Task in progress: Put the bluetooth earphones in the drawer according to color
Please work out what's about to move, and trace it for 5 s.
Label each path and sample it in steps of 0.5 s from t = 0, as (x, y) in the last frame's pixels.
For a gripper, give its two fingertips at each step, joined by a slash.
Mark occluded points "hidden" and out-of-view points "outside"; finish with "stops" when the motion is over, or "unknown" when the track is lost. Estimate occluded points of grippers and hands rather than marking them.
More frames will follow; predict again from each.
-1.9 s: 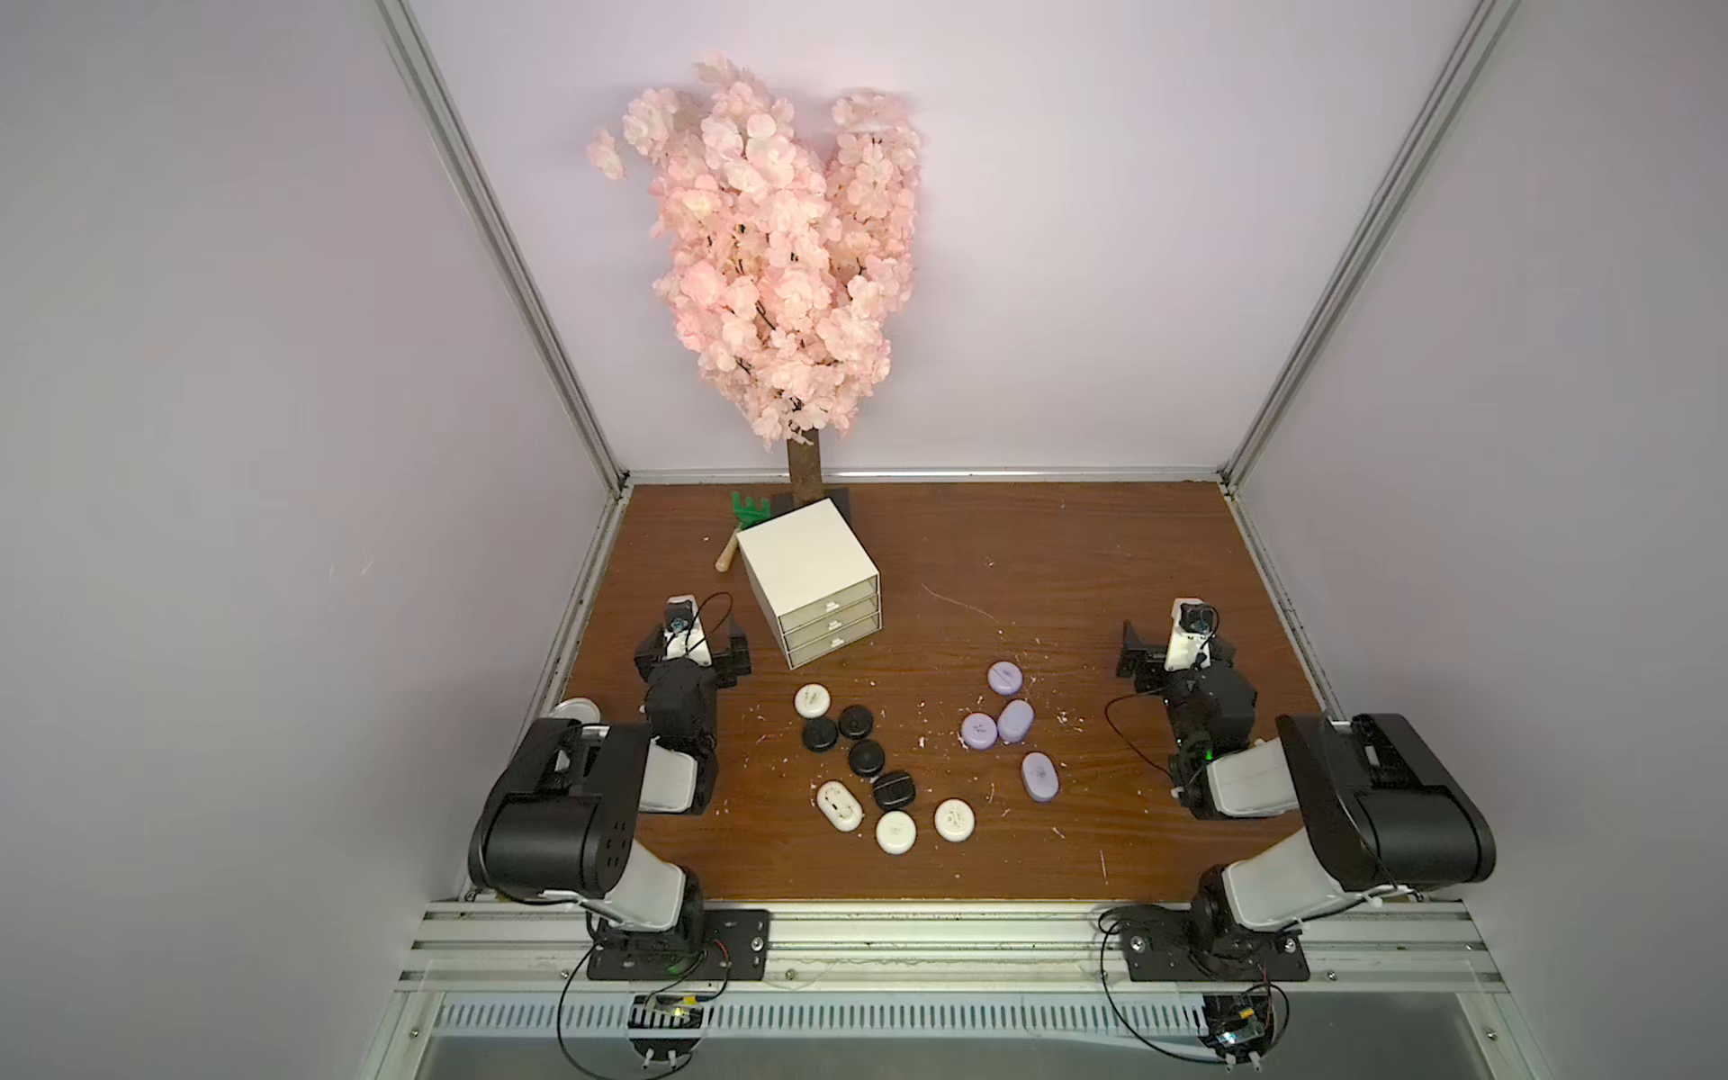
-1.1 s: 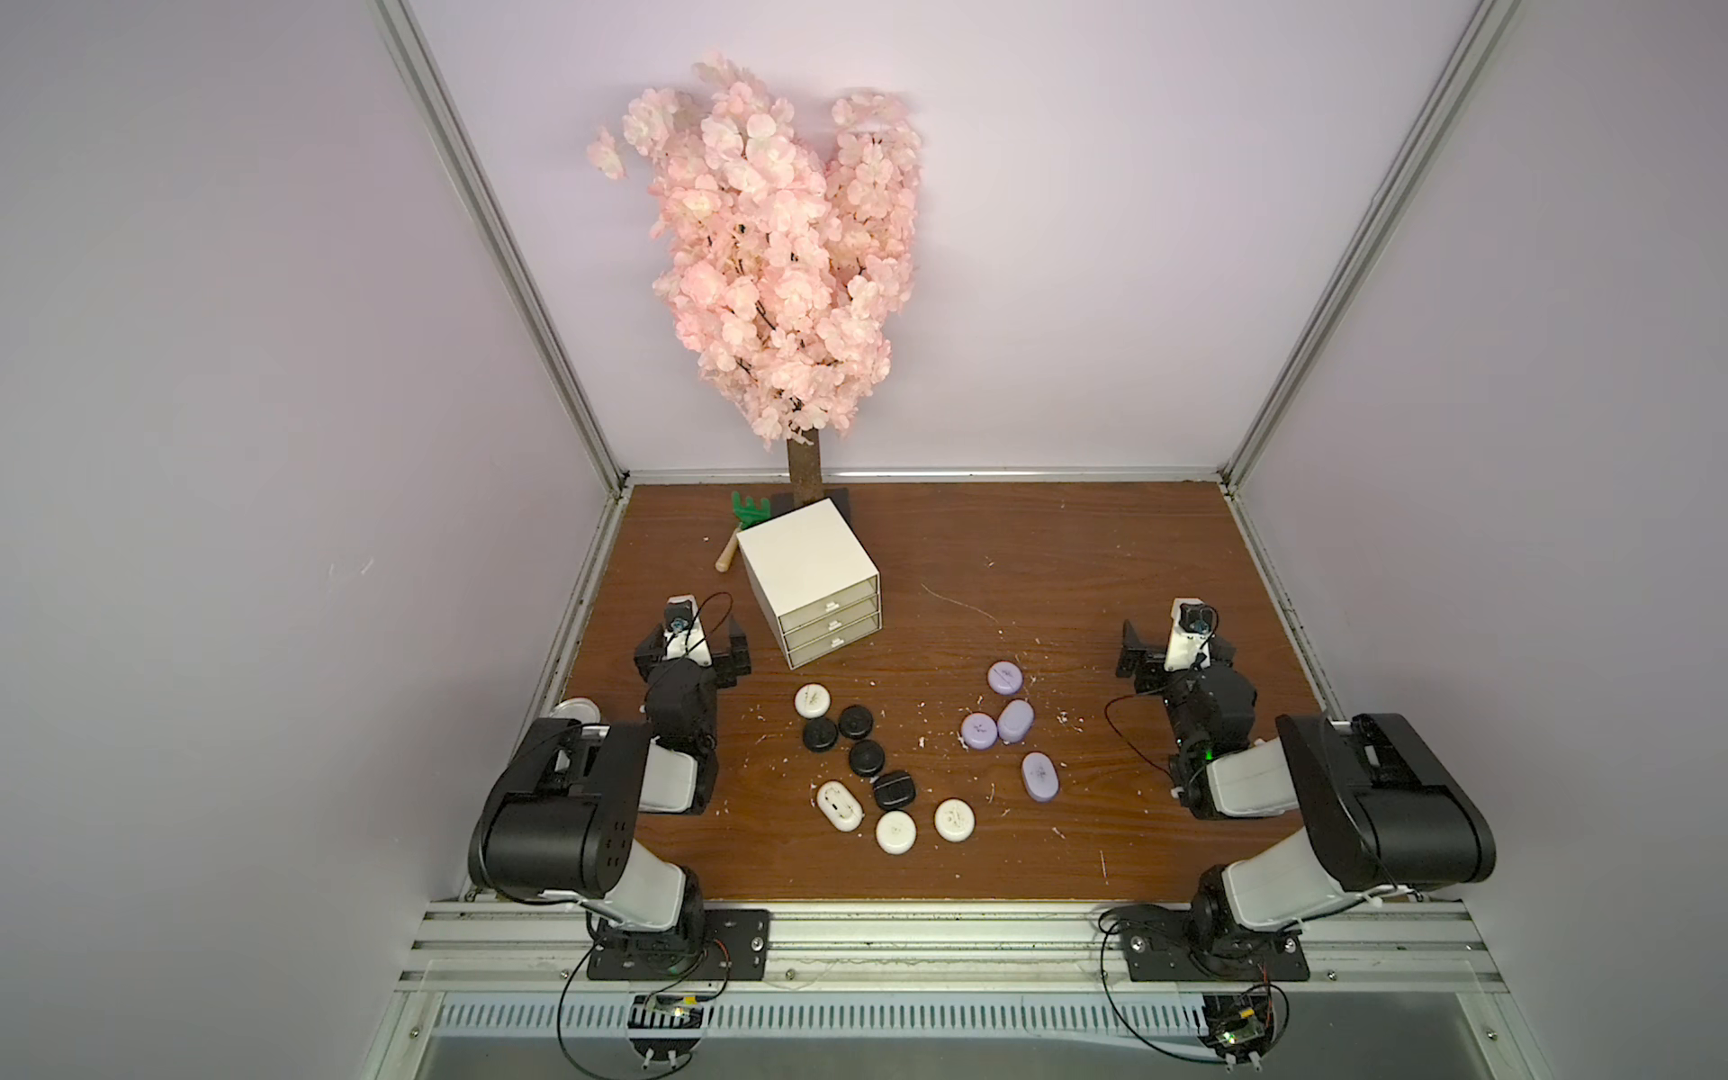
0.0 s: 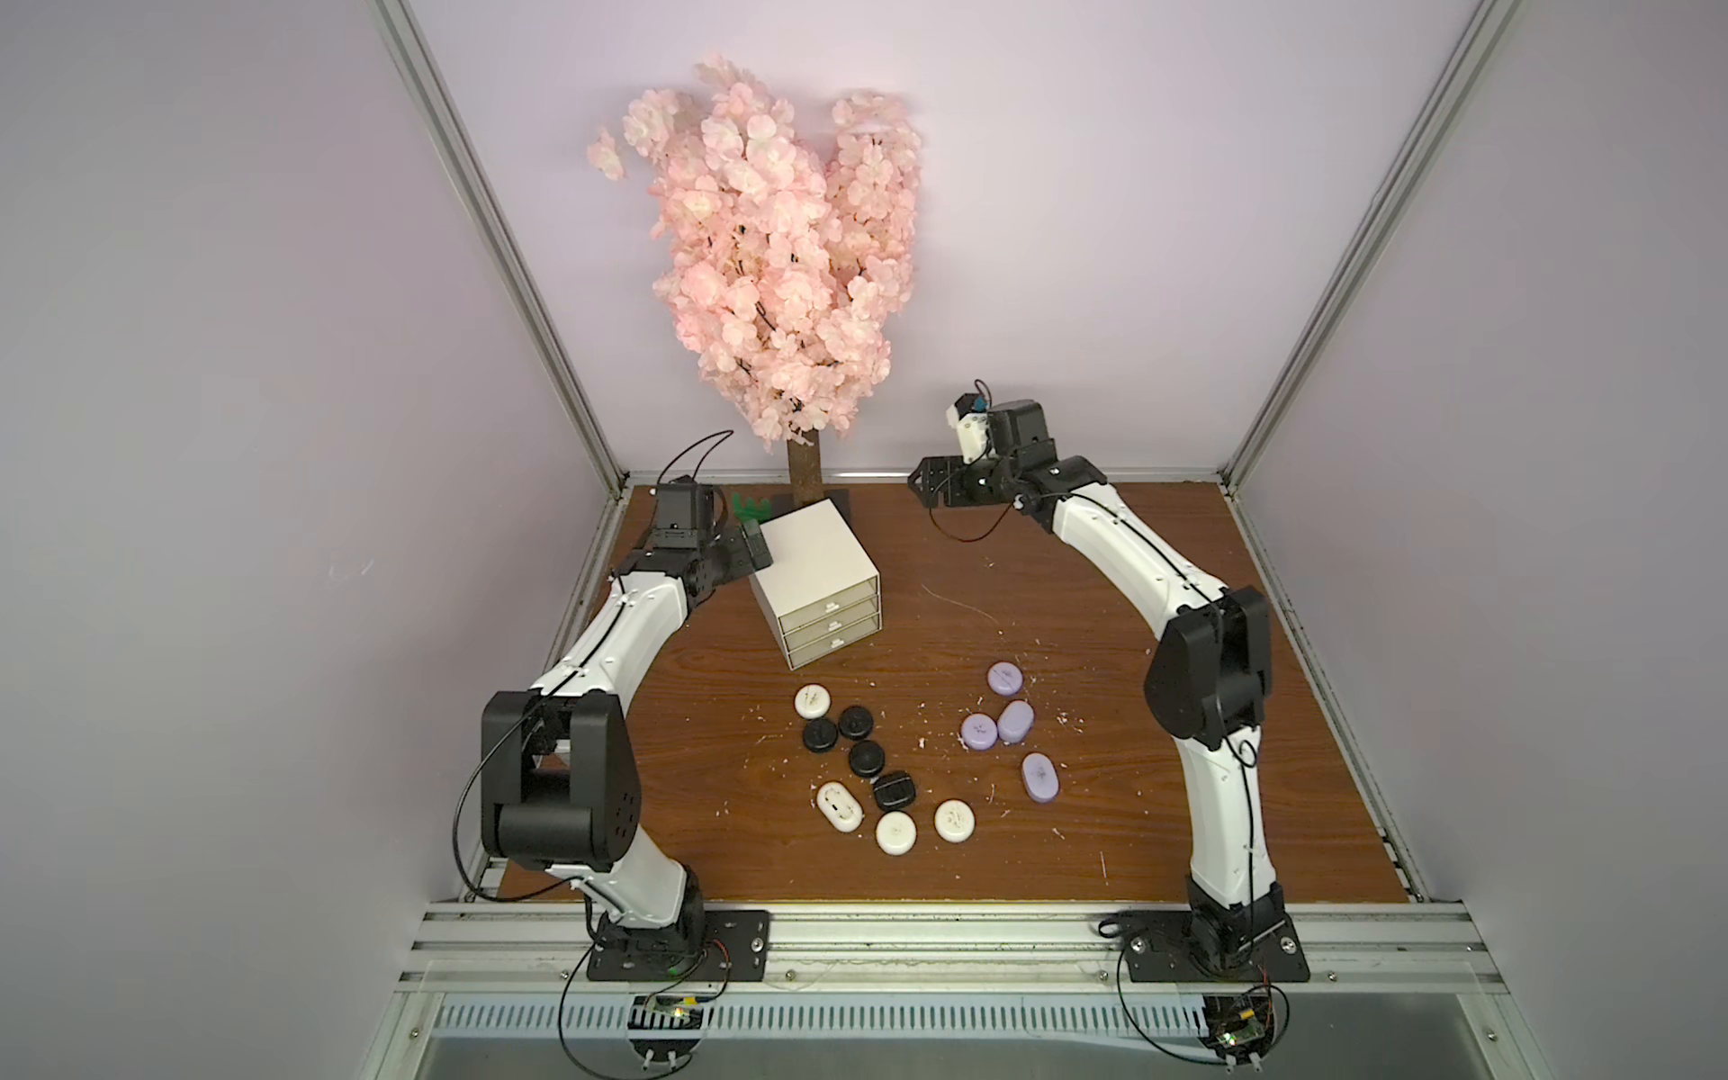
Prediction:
cream drawer cabinet: (810, 583) (810, 583) (859, 577) (885, 588) (894, 594) stops
clear plastic drawer: (813, 572) (813, 572) (859, 566) (885, 577) (895, 584) stops
robot's left gripper: (703, 566)/(761, 542) (752, 559)/(796, 536) (809, 548)/(850, 531) (828, 558)/(870, 540) (837, 583)/(882, 560) (842, 589)/(889, 564) (841, 596)/(892, 571) (829, 595)/(884, 581) (826, 587)/(876, 580) (830, 579)/(866, 574) (837, 577)/(863, 573)
robot's right gripper: (910, 474)/(958, 472) (876, 504)/(914, 506) (885, 528)/(922, 532) (900, 526)/(926, 529) (912, 550)/(936, 554) (920, 541)/(947, 545) (979, 533)/(1015, 547) (1001, 620)/(1024, 641) (959, 663)/(974, 677) (916, 639)/(926, 649) (909, 631)/(916, 641)

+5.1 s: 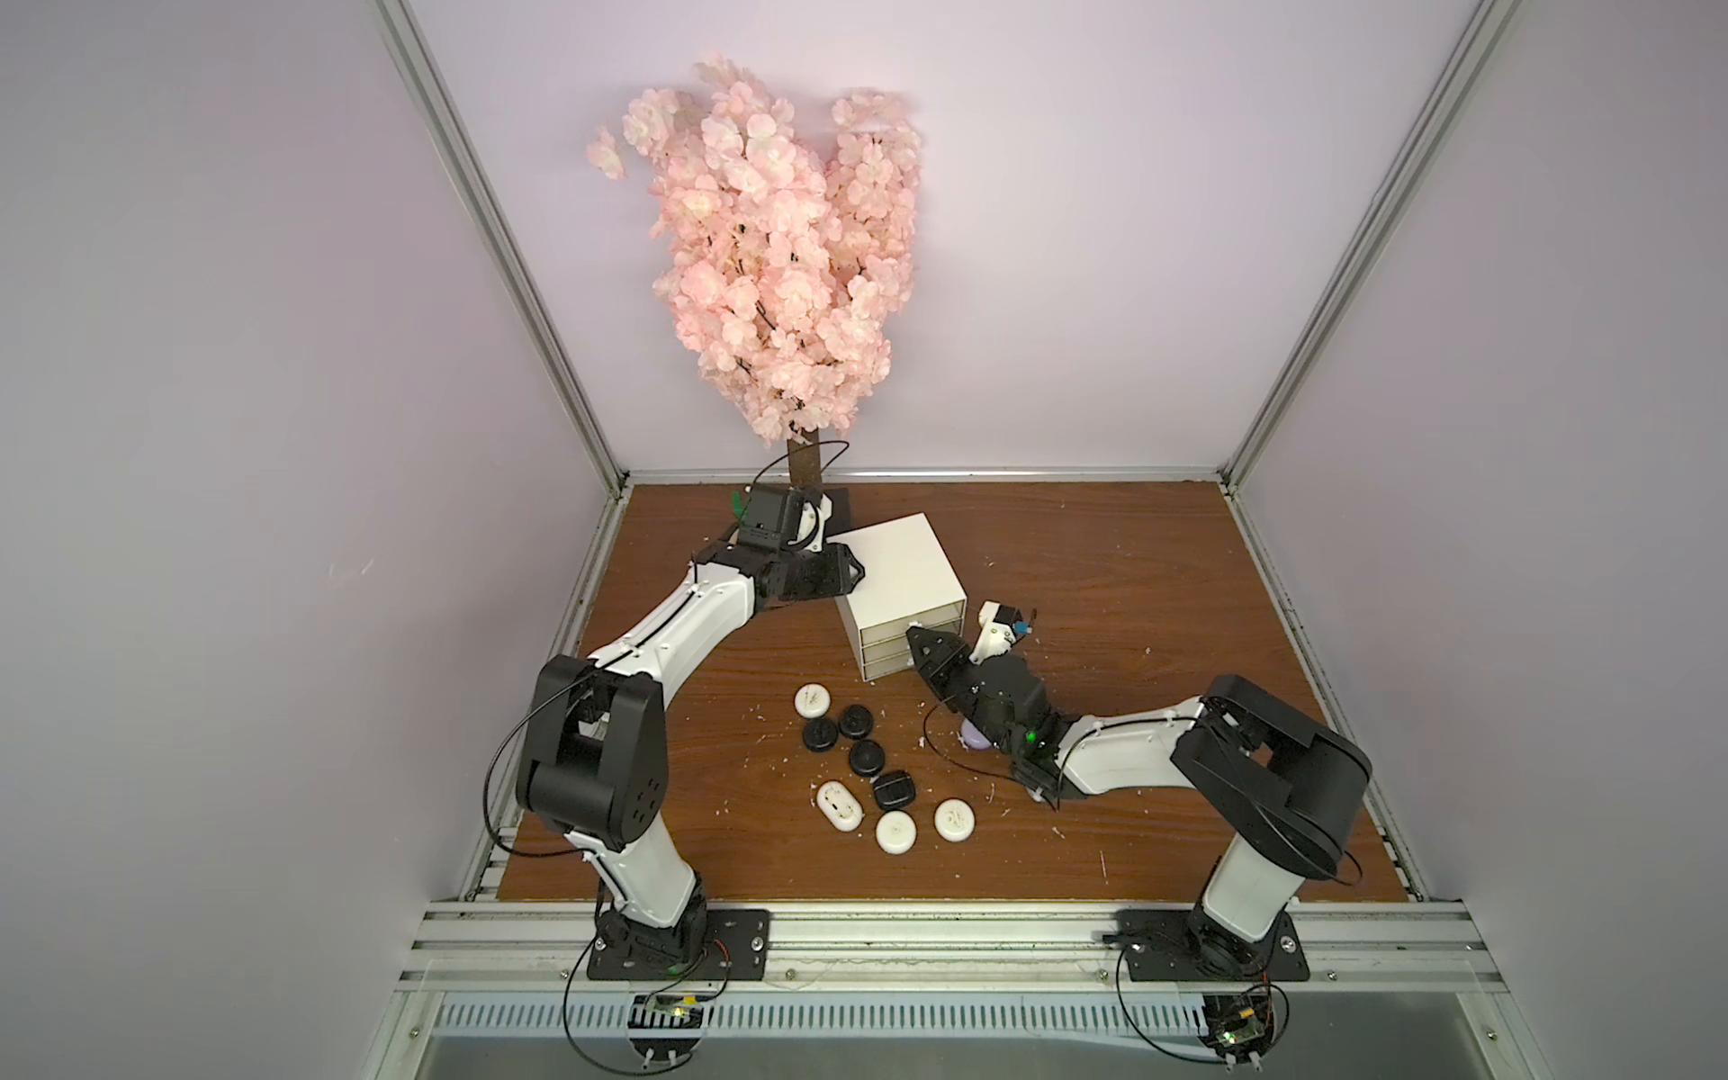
clear plastic drawer: (902, 586) (902, 586) (902, 586) (902, 586) (903, 590) (907, 610) (911, 638) (915, 660) (915, 672) stops
robot's right gripper: (908, 629)/(915, 639) (910, 623)/(914, 632) (914, 621)/(916, 630) (915, 621)/(916, 627) (915, 625)/(915, 627) (918, 653)/(918, 656) (919, 683)/(919, 685) (920, 702)/(920, 705) (917, 718)/(918, 720) (922, 726)/(926, 737) (927, 721)/(940, 740)

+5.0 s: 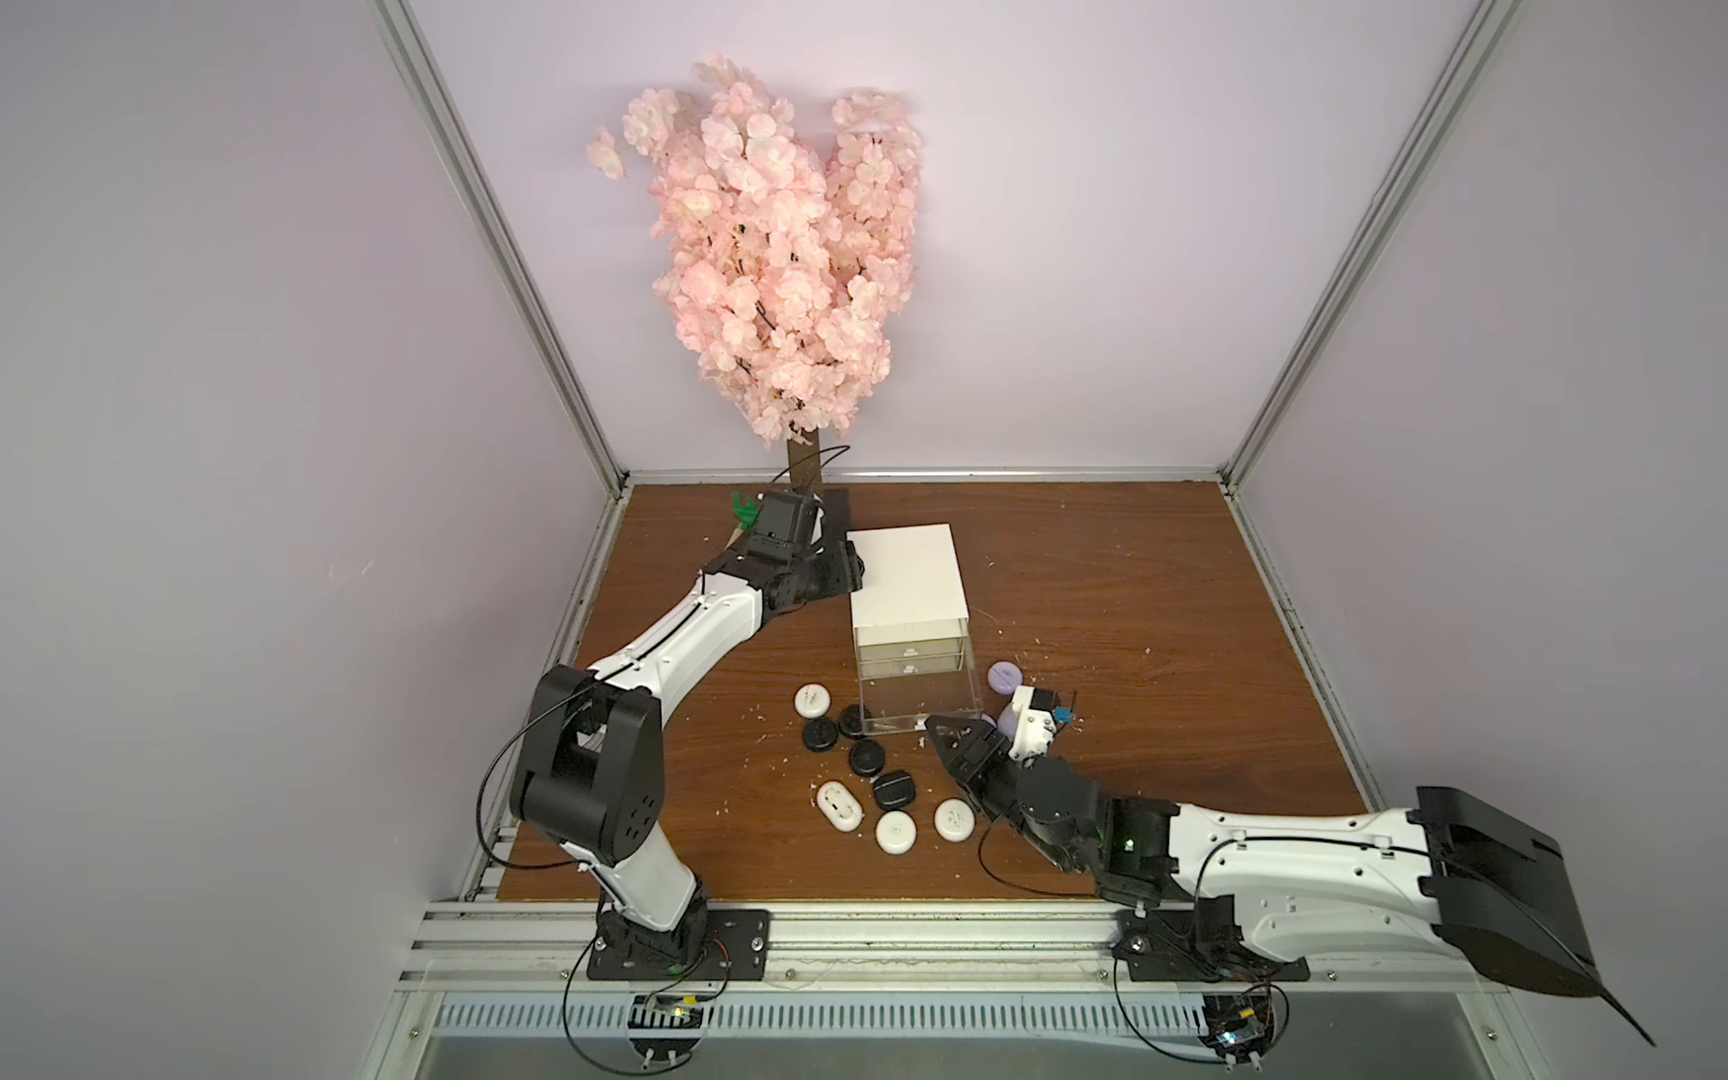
round purple earphone case: (1004, 678) (1004, 678) (1004, 678) (1004, 678) (1004, 678) (1004, 678) (1010, 678) (1016, 677) (1022, 673) (1037, 648) hidden
robot's left gripper: (823, 575)/(862, 567) (776, 589)/(823, 582) (768, 625)/(818, 619) (749, 632)/(804, 627) (751, 633)/(805, 629) (751, 639)/(805, 634) stops
robot's right gripper: (927, 721)/(940, 740) (1016, 710)/(1039, 732) (1090, 657)/(1131, 684) (1018, 628)/(1067, 643) (1002, 648)/(1055, 656) (981, 661)/(1034, 664) (991, 673)/(1043, 675) (999, 672)/(1047, 672) (1004, 672)/(1036, 672) (1019, 634)/(1056, 632) (943, 613)/(976, 589)

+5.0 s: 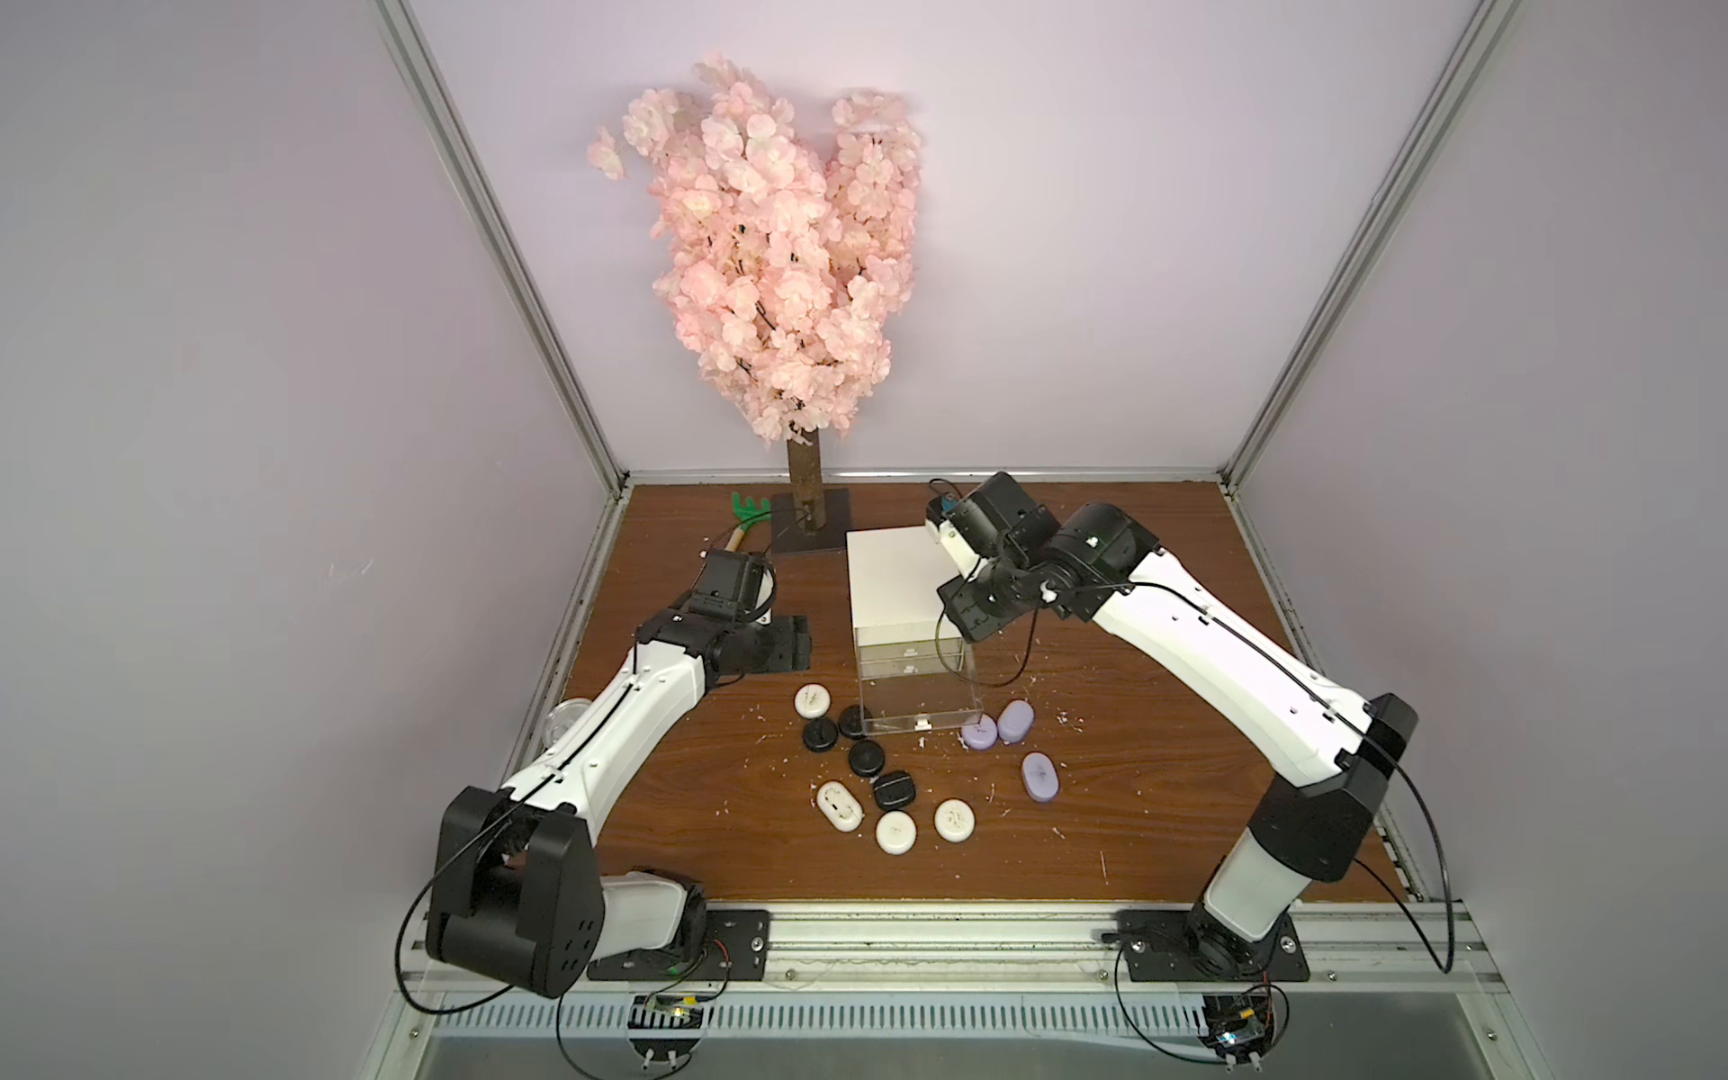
robot's right gripper: (950, 610)/(984, 588) (884, 650)/(907, 617) (880, 667)/(899, 633) (875, 678)/(890, 644) (872, 678)/(886, 644) (871, 673)/(889, 630) (941, 625)/(985, 590) (1049, 690)/(1106, 680) (1042, 733)/(1097, 726) (1028, 764)/(1081, 755) (1021, 786)/(1077, 773)

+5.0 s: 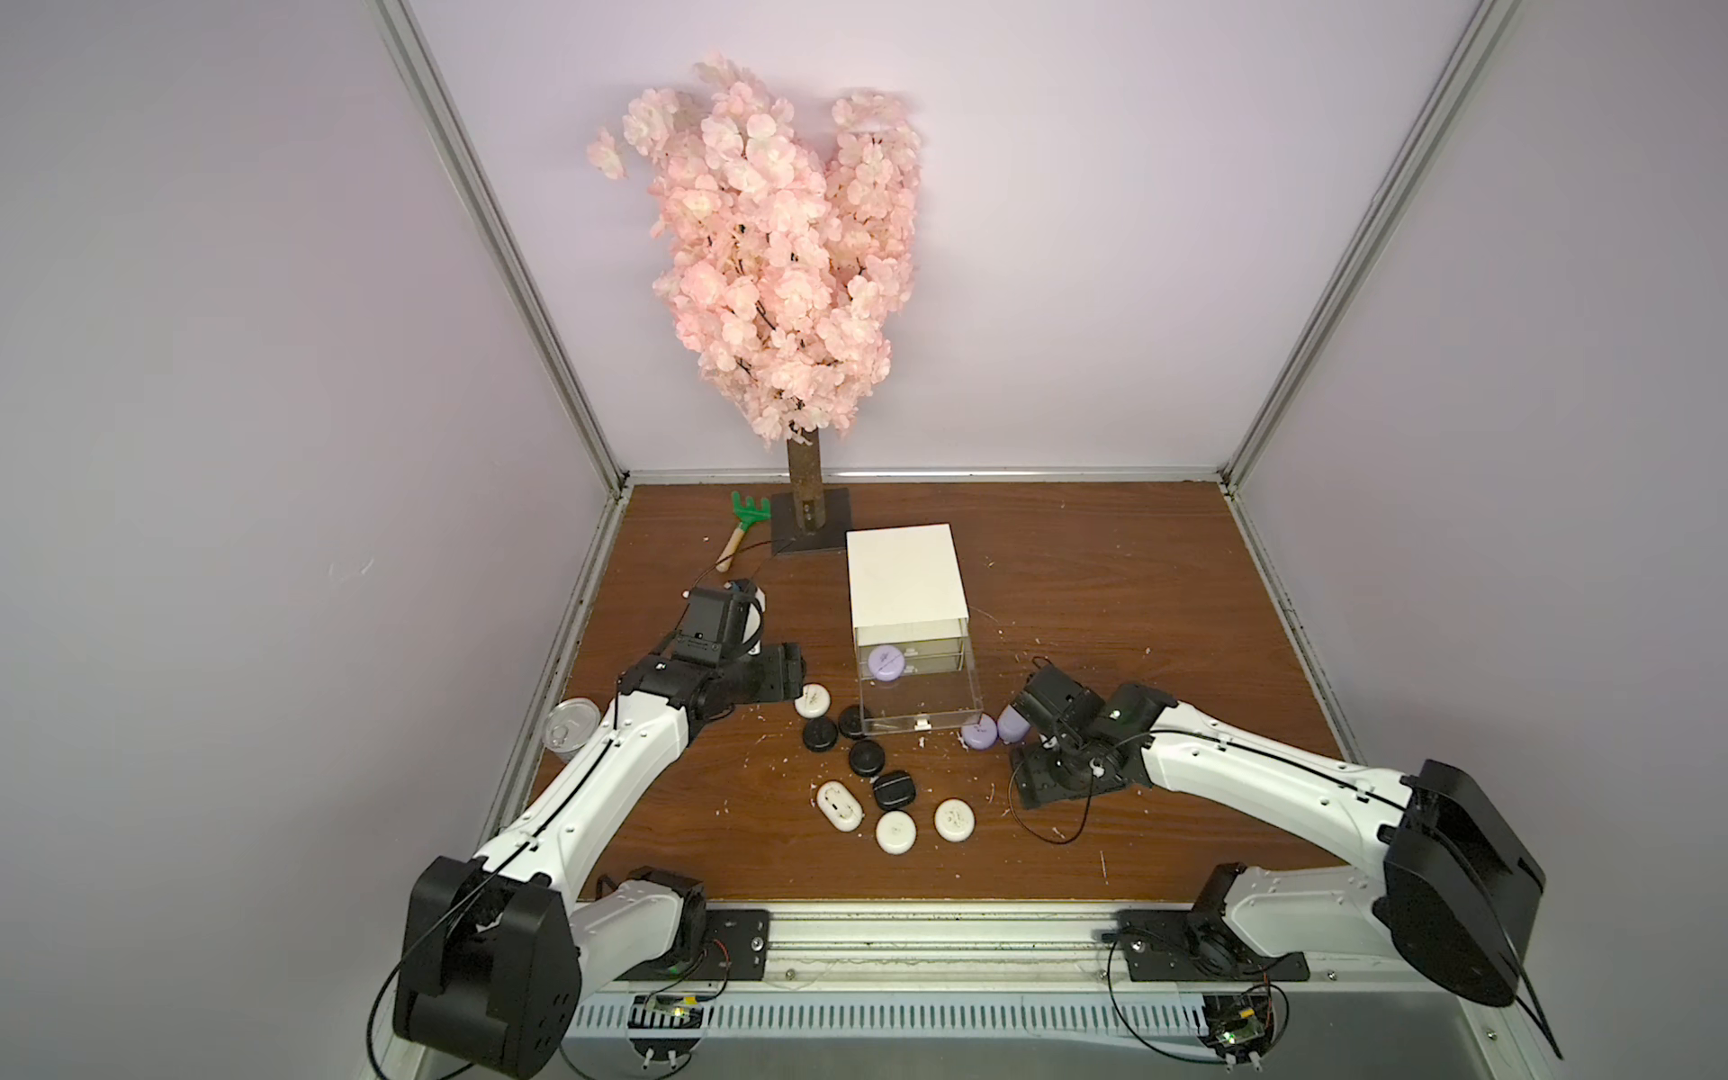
robot's right gripper: (1021, 786)/(1077, 773) (1019, 791)/(1072, 776) (1017, 788)/(1067, 774) (1020, 784)/(1057, 773) (1033, 752)/(1063, 743) (1004, 659)/(1034, 642) (942, 665)/(963, 638) (926, 674)/(939, 644) (928, 681)/(939, 651) (931, 675)/(941, 645) (928, 676)/(943, 634)

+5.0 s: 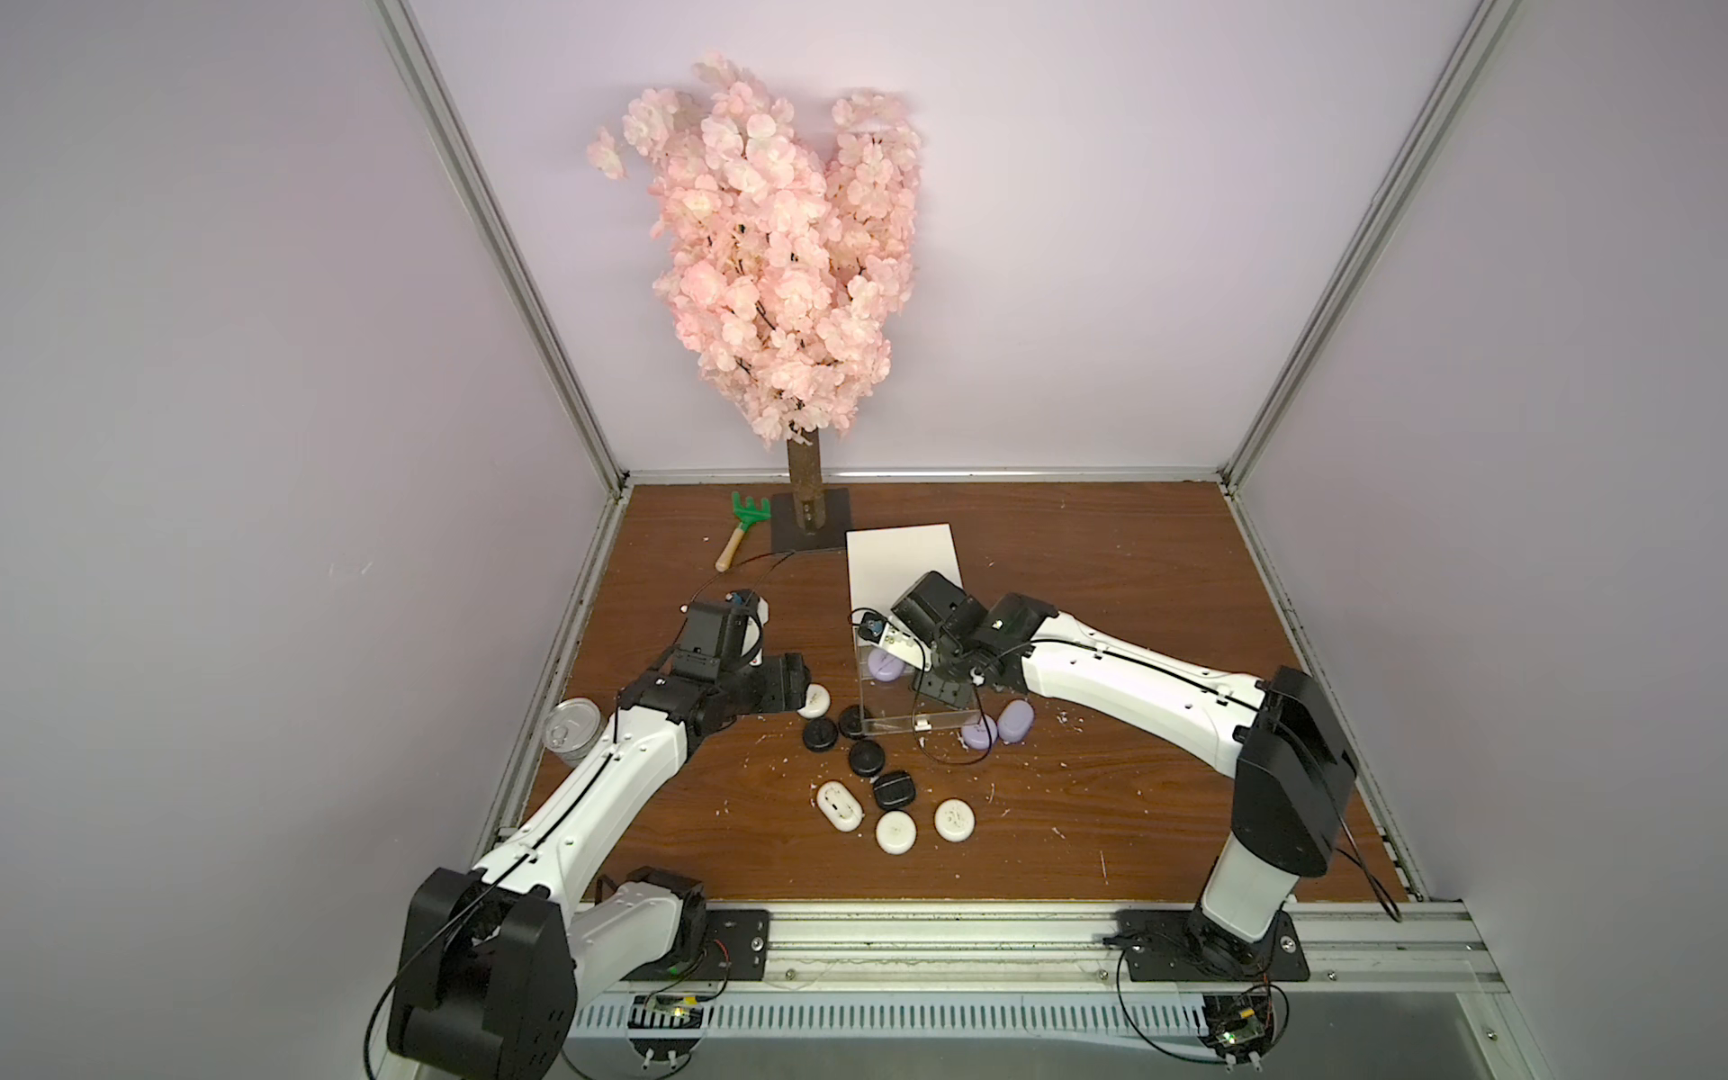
oval purple earphone case: (1015, 721) (1015, 721) (1015, 721) (1015, 721) (1015, 721) (1021, 724) (1021, 717) (1000, 682) (979, 646) (929, 660) (893, 680)
robot's right gripper: (928, 677)/(943, 635) (979, 603)/(1022, 568) (1032, 698)/(1086, 695) (1015, 686)/(1068, 698) (1003, 692)/(1056, 708) (1003, 711)/(1046, 724) (1018, 724)/(1048, 731) (1038, 700)/(1069, 700) (1005, 641)/(1033, 626) (914, 684)/(928, 653) (897, 697)/(905, 665)

